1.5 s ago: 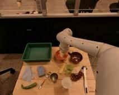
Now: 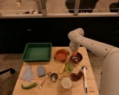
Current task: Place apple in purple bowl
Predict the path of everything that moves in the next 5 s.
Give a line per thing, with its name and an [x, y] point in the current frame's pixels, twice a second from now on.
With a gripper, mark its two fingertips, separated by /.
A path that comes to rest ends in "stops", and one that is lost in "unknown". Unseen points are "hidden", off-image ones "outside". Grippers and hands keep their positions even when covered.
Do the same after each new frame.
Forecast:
red apple: [74, 54] [75, 55] [76, 55] [76, 54] [76, 54] [76, 54] [76, 54] [76, 54] [76, 54] [76, 56] [77, 57]
robot's right gripper: [73, 54]/[73, 55] [75, 55]/[74, 56] [75, 56]/[75, 57] [75, 55]/[75, 56] [75, 55]/[74, 56] [75, 55]/[74, 56] [75, 55]/[74, 56] [75, 55]/[74, 56] [76, 55]/[74, 56] [78, 53]/[72, 58] [79, 53]/[71, 58]

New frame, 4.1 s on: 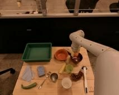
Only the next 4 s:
red apple: [76, 54] [77, 56] [78, 58] [78, 58] [77, 59] stops
robot's right gripper: [76, 55]/[74, 56] [78, 53]/[71, 58] stops

